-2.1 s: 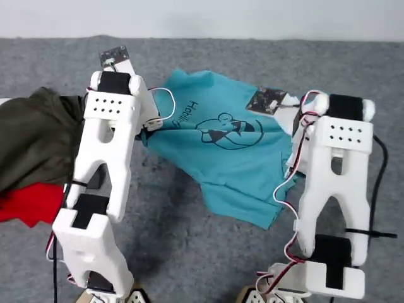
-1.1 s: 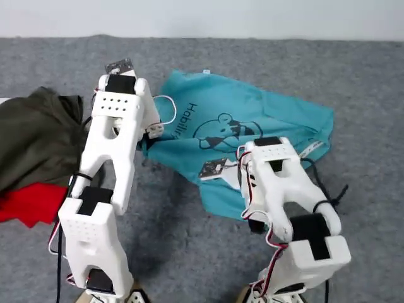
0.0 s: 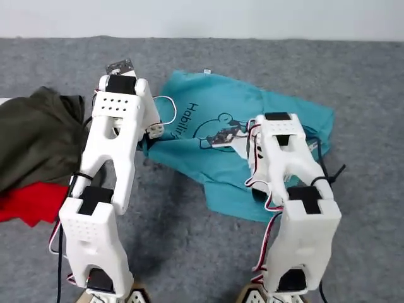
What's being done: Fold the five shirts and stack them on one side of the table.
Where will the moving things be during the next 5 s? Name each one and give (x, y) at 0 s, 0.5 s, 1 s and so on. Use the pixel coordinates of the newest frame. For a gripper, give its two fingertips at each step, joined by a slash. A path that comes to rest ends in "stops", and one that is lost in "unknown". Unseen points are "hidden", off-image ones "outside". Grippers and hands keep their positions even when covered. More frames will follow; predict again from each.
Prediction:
teal T-shirt: (237, 138) (238, 137) (239, 137) (237, 144) (227, 162) (229, 162) (230, 157) stops
left gripper: (143, 150)/(147, 150) (153, 148)/(158, 148) (164, 146)/(169, 147) (157, 159)/(161, 160) (131, 188)/(136, 189) (134, 186)/(138, 187) (158, 157)/(163, 158) (135, 151)/(157, 138) (113, 145)/(151, 118) (108, 157)/(151, 126) (108, 160)/(151, 129)
right gripper: (270, 198)/(263, 201) (278, 194)/(273, 196) (287, 190)/(283, 192) (296, 197)/(292, 199) (295, 222)/(291, 225) (294, 221)/(289, 223) (306, 191)/(301, 193) (308, 177)/(301, 180) (311, 164)/(301, 167) (311, 158)/(300, 162) (311, 149)/(303, 151)

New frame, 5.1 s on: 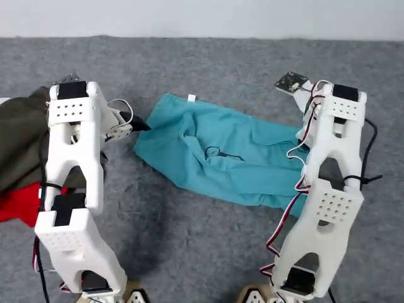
left gripper: (108, 160)/(151, 129) (110, 175)/(153, 145) (110, 181)/(154, 151) (110, 181)/(154, 151) (110, 181)/(154, 151) (110, 181)/(154, 151) (111, 184)/(155, 154) (111, 188)/(155, 159) (123, 166)/(170, 139) (133, 151)/(182, 127) (137, 152)/(185, 128)
right gripper: (311, 146)/(304, 149) (314, 133)/(310, 136) (327, 135)/(321, 138) (329, 141)/(319, 145) (316, 145)/(301, 152) (308, 140)/(298, 144) (312, 126)/(306, 129) (324, 111)/(319, 114) (325, 120)/(312, 125) (322, 145)/(306, 153) (319, 181)/(301, 190)

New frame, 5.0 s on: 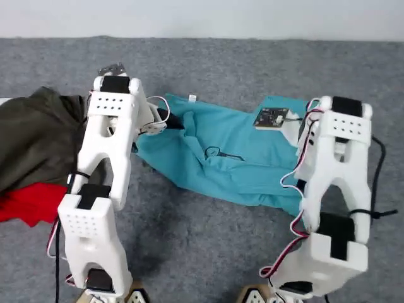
left gripper: (137, 152)/(185, 128) (136, 162)/(184, 140) (136, 162)/(184, 140) (136, 162)/(184, 140) (139, 160)/(187, 139) (147, 155)/(195, 137) (155, 150)/(202, 134) (162, 147)/(200, 136) (163, 148)/(173, 147) (163, 143)/(170, 143) (156, 136)/(161, 136)
right gripper: (319, 181)/(301, 190) (318, 183)/(300, 193) (314, 196)/(296, 205) (310, 203)/(295, 211) (307, 206)/(294, 212) (304, 206)/(295, 209) (302, 205)/(296, 207) (301, 205)/(296, 206) (301, 205)/(296, 206) (303, 203)/(298, 204) (310, 195)/(305, 196)

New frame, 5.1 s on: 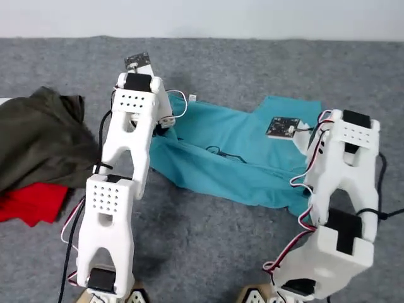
teal T-shirt: (237, 152) (238, 150) (238, 144) (238, 140) (238, 139) (237, 139) (237, 139) (237, 139) (237, 140) (240, 143) (248, 149)
left gripper: (155, 135)/(160, 135) (156, 124)/(161, 124) (165, 107)/(170, 107) (170, 95)/(175, 95) (167, 90)/(176, 89) (149, 104)/(167, 100) (142, 121)/(162, 119) (137, 135)/(158, 135) (138, 137)/(158, 137) (140, 139)/(160, 141) (154, 143)/(168, 146)
right gripper: (312, 193)/(307, 194) (318, 168)/(314, 170) (318, 139)/(313, 140) (319, 120)/(315, 122) (323, 113)/(317, 116) (326, 132)/(313, 139) (314, 167)/(299, 175) (305, 195)/(289, 204) (307, 197)/(298, 202) (315, 199)/(310, 201) (330, 203)/(324, 205)

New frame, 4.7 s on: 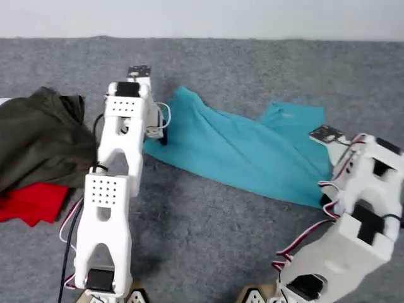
teal T-shirt: (246, 148) (251, 150) (251, 155) (246, 167) (242, 176) (243, 176) (240, 177) stops
left gripper: (145, 141)/(165, 145) (162, 144)/(171, 147) (163, 158)/(168, 160) (150, 174)/(156, 177) (139, 181)/(153, 184) (136, 169)/(182, 161) (128, 159)/(175, 151) (124, 154)/(173, 150) (140, 168)/(188, 163) stops
right gripper: (330, 203)/(324, 205) (330, 203)/(324, 205) (329, 203)/(324, 205) (335, 213)/(330, 215) (342, 220)/(336, 223) (352, 212)/(341, 219) (354, 193)/(341, 201) (349, 175)/(335, 183) (325, 141)/(311, 149) (314, 132)/(299, 138) (308, 129)/(294, 134)

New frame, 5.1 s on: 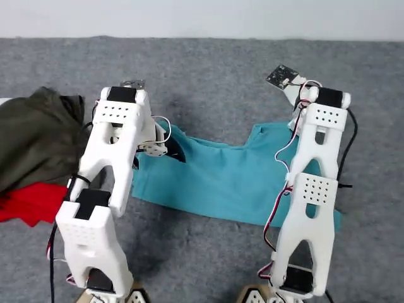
teal T-shirt: (239, 177) (239, 177) (239, 177) (239, 178) (236, 181) (232, 184) stops
left gripper: (138, 170)/(186, 162) (138, 170)/(186, 162) (137, 186)/(184, 181) (137, 186)/(184, 180) (137, 186)/(184, 180) (137, 186)/(184, 180) (137, 186)/(184, 180) (137, 180)/(184, 173) (127, 173)/(173, 161) (120, 171)/(166, 154) (124, 185)/(174, 166)
right gripper: (307, 129)/(294, 134) (300, 131)/(295, 133) (309, 127)/(305, 129) (308, 135)/(303, 137) (301, 175)/(296, 178) (299, 214)/(292, 217) (317, 190)/(301, 196) (306, 159)/(288, 163) (290, 172)/(273, 177) (290, 181)/(273, 186) (336, 175)/(319, 181)

